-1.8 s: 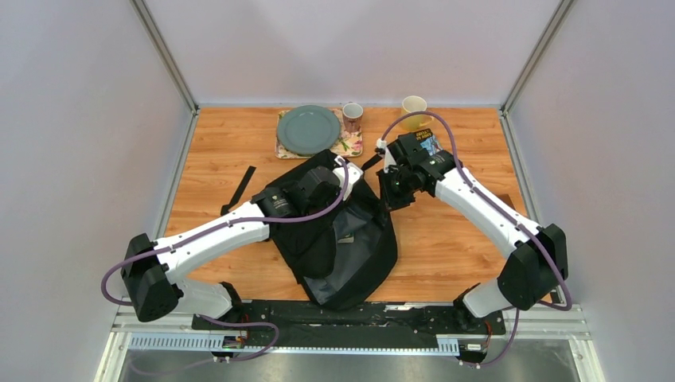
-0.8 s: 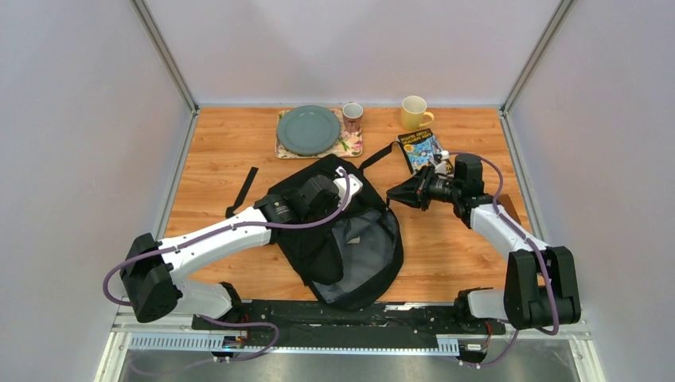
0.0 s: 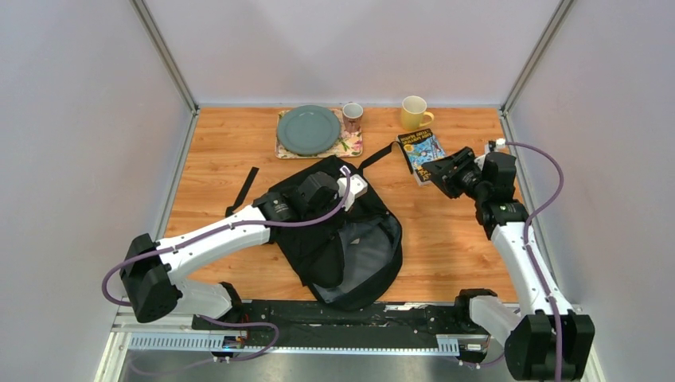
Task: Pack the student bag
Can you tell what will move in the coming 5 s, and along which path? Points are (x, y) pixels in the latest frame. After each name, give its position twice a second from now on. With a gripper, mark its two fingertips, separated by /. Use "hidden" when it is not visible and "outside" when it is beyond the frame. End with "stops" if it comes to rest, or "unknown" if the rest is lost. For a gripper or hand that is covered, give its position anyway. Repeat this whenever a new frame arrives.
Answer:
colourful paperback book: (426, 156) (426, 156) (426, 156) (426, 156) (426, 156) (428, 156) (428, 163) (426, 173) (424, 180) (424, 183) (425, 185)
robot's left gripper: (344, 226)/(344, 226) (358, 208)/(371, 225) (384, 154)/(402, 166) (402, 159)/(420, 164) (412, 167)/(427, 170) (413, 173)/(427, 172) (413, 174)/(422, 172) (405, 184)/(405, 184) (403, 189)/(407, 188) (409, 189)/(413, 188) (414, 189)/(414, 189)
robot's right gripper: (424, 164)/(430, 174) (441, 170)/(450, 181) (452, 156)/(461, 167) (452, 148)/(462, 157) (449, 149)/(459, 158) (444, 152)/(453, 160) (441, 164)/(448, 172) (434, 181)/(441, 190) (433, 188)/(440, 196) stops

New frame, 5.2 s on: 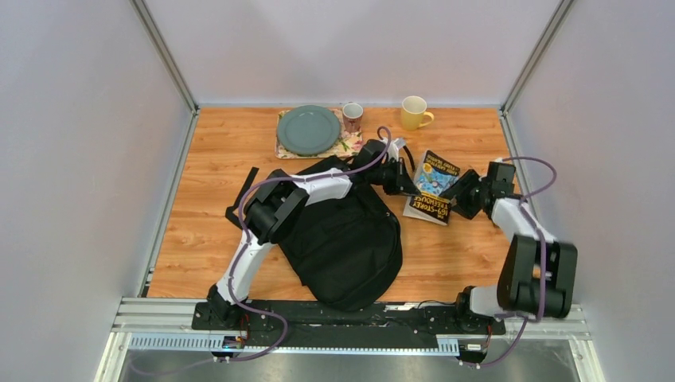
colourful paperback book: (432, 188) (427, 176) (395, 172) (386, 190) (378, 200) (382, 206) (386, 211) (383, 222) (379, 230) (374, 231) (356, 220)
robot's left gripper: (420, 194)/(420, 194) (407, 184)/(407, 184) (378, 186)/(378, 186) (363, 206)/(363, 206) (359, 217)/(359, 217) (361, 220)/(361, 220) (343, 208)/(352, 217) (359, 200)/(366, 210) (362, 206)/(361, 219) (362, 217)/(361, 224) (345, 210)/(346, 212)
robot's right gripper: (441, 193)/(451, 204) (453, 173)/(462, 183) (404, 191)/(414, 197) (386, 205)/(393, 208) (384, 211)/(390, 214) (386, 209)/(387, 209) (391, 214)/(391, 214) (388, 225)/(388, 224) (387, 235)/(387, 233) (381, 238)/(380, 236) (392, 216)/(403, 215)

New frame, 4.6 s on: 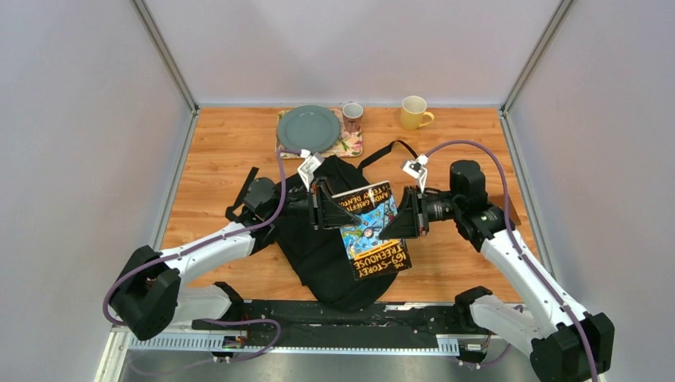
colourful paperback book: (372, 231) (351, 216) (344, 207) (348, 208) (365, 207) (408, 202) (446, 198) (441, 202) (430, 217) (418, 237) (402, 259)
robot's left gripper: (362, 220)/(361, 221) (332, 207)/(333, 209) (330, 203)/(330, 204) (337, 204)/(337, 204) (337, 204)/(338, 207) (337, 226)/(351, 237) (377, 245)/(387, 268) (377, 251)/(388, 274) (379, 258)/(379, 258) (363, 219)/(363, 219) (358, 207)/(358, 207)
robot's right gripper: (379, 234)/(378, 232) (393, 226)/(403, 226) (378, 224)/(384, 227) (370, 219)/(374, 222) (374, 221)/(375, 221) (432, 207)/(435, 209) (450, 215)/(454, 217) (445, 217)/(448, 219) (443, 218)/(446, 220) (443, 228)/(446, 229) (422, 271)/(424, 272)

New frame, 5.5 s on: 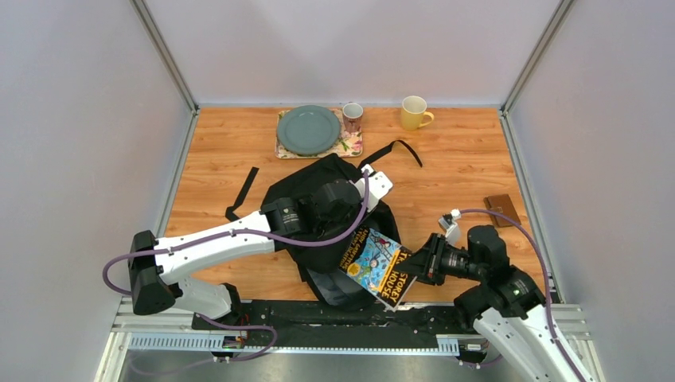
colourful paperback book: (379, 266) (367, 252) (359, 236) (351, 222) hidden hidden hidden hidden hidden hidden hidden
robot's left gripper: (366, 209)/(366, 209) (369, 210)/(369, 210) (380, 214)/(380, 214) (378, 211)/(378, 211) (369, 210)/(369, 210) (364, 212)/(364, 212) (366, 213)/(366, 213) (362, 213)/(362, 213) (374, 227)/(374, 227) (369, 253)/(380, 269) (307, 250)/(326, 258)
robot's right gripper: (395, 269)/(396, 271) (382, 253)/(383, 256) (373, 243)/(374, 247) (359, 229)/(361, 233) (351, 226)/(353, 229) (360, 236)/(364, 239) (352, 228)/(354, 231) (360, 224)/(370, 232) (408, 229)/(423, 238) (408, 225)/(427, 233) (386, 221)/(405, 226)

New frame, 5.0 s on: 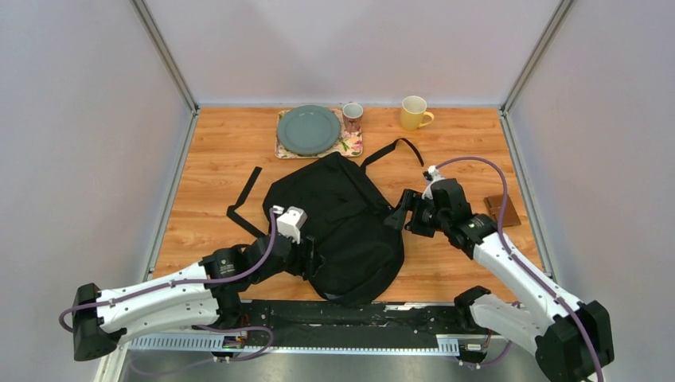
robot's left gripper: (305, 251)/(324, 258) (291, 268)/(311, 270) (306, 264)/(318, 263) (292, 239)/(292, 239) (274, 236)/(290, 235) (273, 244)/(291, 242) (279, 261)/(295, 257) (288, 268)/(297, 264) (289, 257)/(289, 257) (286, 222)/(290, 222) (275, 211)/(294, 213)
robot's right gripper: (386, 221)/(405, 225) (382, 225)/(400, 228) (387, 237)/(389, 237) (366, 260)/(368, 260) (378, 240)/(392, 245) (384, 215)/(399, 223) (372, 197)/(389, 203) (371, 202)/(382, 204) (382, 208)/(382, 208) (393, 228)/(393, 228) (395, 229)/(395, 229)

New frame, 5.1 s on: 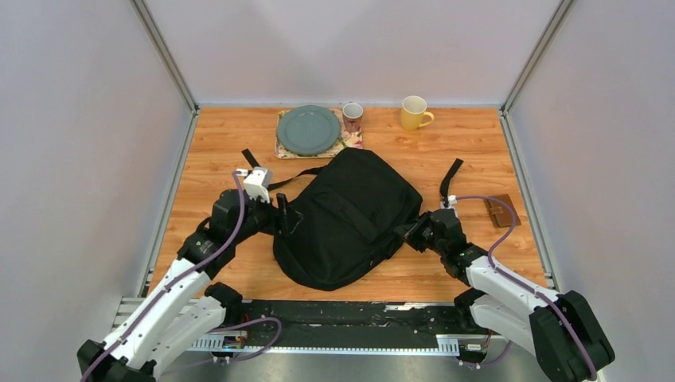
robot's left gripper: (282, 212)/(302, 215) (341, 239)/(357, 253) (367, 239)/(381, 252) (373, 245)/(382, 253) (374, 252)/(384, 260) (377, 250)/(382, 254) (379, 253)/(379, 253) (364, 260)/(364, 260) (353, 261)/(353, 261) (344, 255)/(344, 255) (343, 265)/(343, 265)

